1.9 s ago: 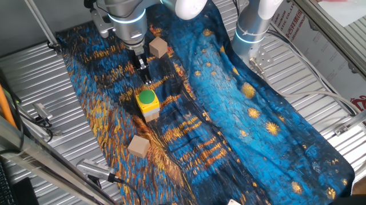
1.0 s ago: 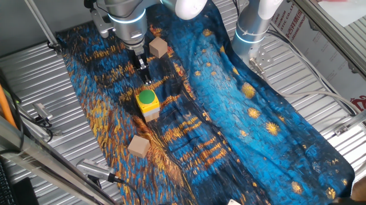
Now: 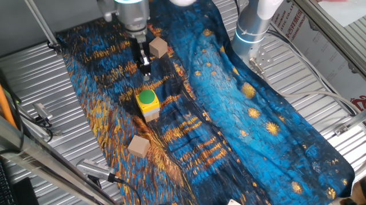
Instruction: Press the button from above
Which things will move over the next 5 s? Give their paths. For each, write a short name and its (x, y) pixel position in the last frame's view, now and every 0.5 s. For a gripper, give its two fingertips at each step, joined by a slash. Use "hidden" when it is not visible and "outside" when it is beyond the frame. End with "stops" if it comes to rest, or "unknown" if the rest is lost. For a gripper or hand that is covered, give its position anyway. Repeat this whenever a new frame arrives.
gripper: (147, 79)/(142, 72) (146, 75)/(146, 75) (150, 75)/(150, 75) (153, 80)/(153, 80) (154, 80)/(154, 80) (159, 69)/(159, 69) (158, 72)/(158, 72) (151, 76)/(151, 76) (137, 84)/(137, 84) (139, 89)/(139, 89) (142, 90)/(142, 90)

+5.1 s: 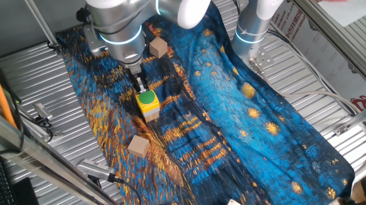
gripper: (142, 91)/(142, 91) (139, 94)/(139, 94) (137, 99)/(137, 99) (138, 98)/(138, 98) (139, 96)/(139, 96) (139, 97)/(139, 97) (137, 100)/(137, 100) (143, 94)/(143, 94) (146, 92)/(146, 92) (148, 90)/(148, 90) (150, 90)/(150, 90)

